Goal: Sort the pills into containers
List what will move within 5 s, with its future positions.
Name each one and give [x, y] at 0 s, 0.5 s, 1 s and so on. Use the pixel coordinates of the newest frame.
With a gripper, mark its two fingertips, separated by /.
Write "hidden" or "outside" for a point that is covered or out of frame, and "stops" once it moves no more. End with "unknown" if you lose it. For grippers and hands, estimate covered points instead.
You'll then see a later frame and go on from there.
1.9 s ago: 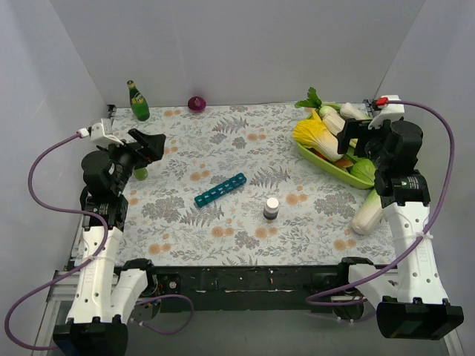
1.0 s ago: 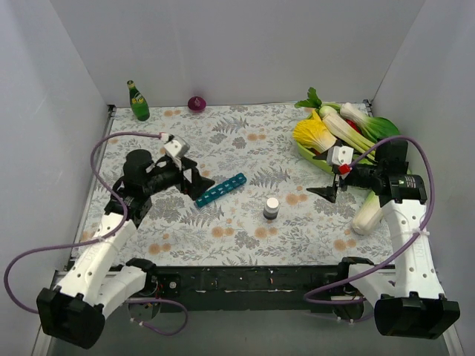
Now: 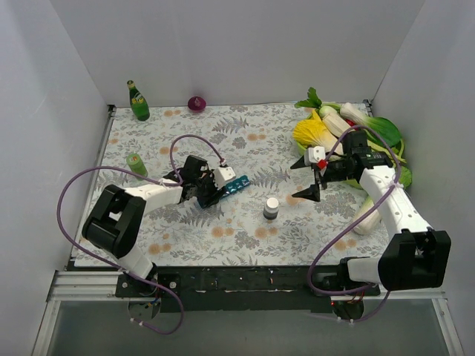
teal weekly pill organizer: [224, 191] [225, 202] stops
robot's left gripper: [213, 193]/[218, 201] [214, 203]/[218, 211] stops
robot's right gripper: [291, 194]/[289, 168] [261, 192]/[253, 170] [247, 204]/[239, 185] [242, 203]/[234, 187] [240, 204]/[234, 188] [240, 205]/[234, 190] [245, 204]/[240, 190] [243, 207]/[238, 193] [240, 205]/[237, 196] [240, 199]/[237, 190] [239, 187]/[239, 180]

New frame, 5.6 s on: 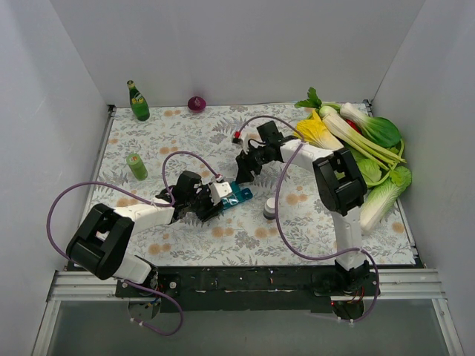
white pill bottle: [271, 210] [271, 210] [271, 210] [271, 210] [271, 210] [271, 210] [271, 210] [272, 208] [273, 198] [270, 190] [268, 189]
white bottle cap: [272, 203] [272, 203] [272, 203] hidden hidden hidden hidden hidden [266, 193] [263, 187] [260, 186]
robot's left gripper: [214, 204]/[218, 213] [209, 192]/[222, 212] [236, 182]/[253, 195] [267, 188]/[287, 203] [264, 199]/[280, 211] [267, 199]/[280, 207] [267, 201]/[278, 208] [267, 202]/[277, 206] [262, 190]/[271, 191] [258, 184]/[266, 182] [257, 184]/[263, 181]
robot's right gripper: [236, 182]/[240, 173] [258, 178]/[260, 161] [292, 186]/[301, 168] [295, 186]/[305, 169] [297, 186]/[307, 170] [297, 187]/[307, 172] [297, 190]/[306, 175] [288, 205]/[292, 184] [273, 214]/[272, 190] [265, 203]/[267, 185] [264, 201]/[265, 187]

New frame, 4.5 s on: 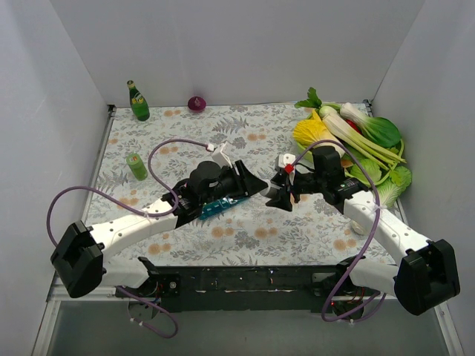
white pill bottle: [270, 190] [268, 189] [264, 193] [261, 199] [259, 201] [260, 202] [264, 197] [264, 198] [264, 197] [264, 202] [264, 203]
white bottle cap: [263, 187] [260, 186] [254, 190] [250, 198] [248, 201] [249, 201] [255, 195] [254, 195] [253, 194] [254, 199] [253, 201]
robot's left gripper: [259, 185]/[266, 183] [257, 184]/[263, 181] [235, 168]/[250, 180] [243, 189]/[248, 220] [250, 195]/[252, 214] [250, 196]/[253, 207] [253, 195]/[260, 191] [252, 198]/[260, 189] [237, 199]/[253, 196] [240, 190]/[248, 219] [254, 187]/[261, 212]
robot's right gripper: [265, 203]/[267, 184] [264, 201]/[265, 187] [263, 205]/[261, 190] [260, 211]/[256, 194] [260, 212]/[255, 195] [260, 213]/[257, 197] [263, 207]/[262, 191] [263, 207]/[263, 192] [263, 207]/[263, 191] [263, 213]/[261, 198] [264, 216]/[261, 200]

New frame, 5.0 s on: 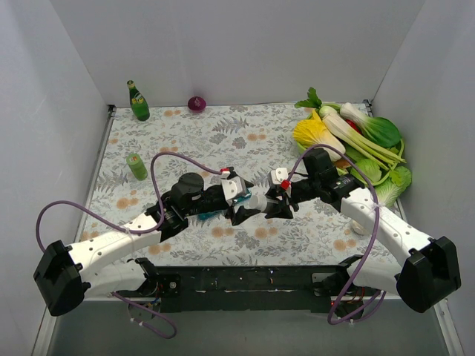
robot's left gripper: [254, 186]/[261, 210] [258, 188]/[263, 207] [255, 193]/[260, 212] [255, 195]/[260, 203] [255, 198]/[262, 195] [250, 198]/[266, 188] [238, 198]/[252, 207] [240, 187]/[245, 216] [254, 185]/[256, 211] [260, 195]/[260, 204] [258, 193]/[262, 197]

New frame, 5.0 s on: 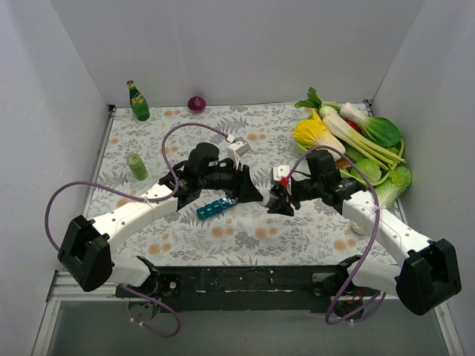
white bottle cap: [259, 197] [256, 193] hidden [173, 197] [173, 197] hidden hidden hidden hidden hidden hidden
robot's left gripper: [257, 193]/[262, 197] [253, 192]/[259, 188] [187, 189]/[195, 186] [162, 201]/[181, 193] [190, 179]/[210, 179] [240, 186]/[250, 207] [259, 185]/[273, 204] [264, 196]/[271, 205] [265, 199]/[272, 206] [264, 198]/[272, 204] [262, 196]/[271, 200]

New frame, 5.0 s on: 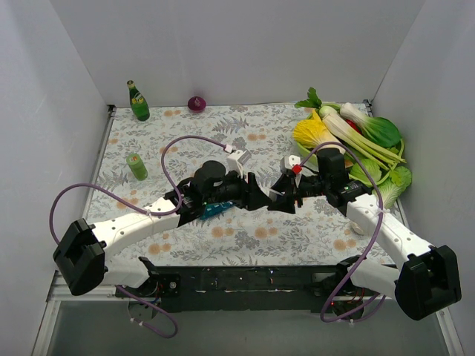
white pill bottle: [271, 194] [272, 192] [314, 97] [312, 117] [295, 153] [267, 190] [256, 194] [252, 192] [251, 190] stops
robot's left gripper: [262, 196]/[271, 200] [246, 177]/[262, 181] [201, 159]/[223, 171] [199, 172]/[221, 185] [194, 183]/[216, 199] [185, 188]/[209, 202] [170, 181]/[199, 188] [167, 180]/[195, 187] stops
robot's right gripper: [267, 207]/[267, 192] [270, 201]/[269, 187] [305, 108]/[309, 99] [306, 132]/[303, 109] [282, 162]/[285, 142] [267, 199]/[266, 184] [260, 202]/[256, 188] [256, 197]/[253, 184] stops

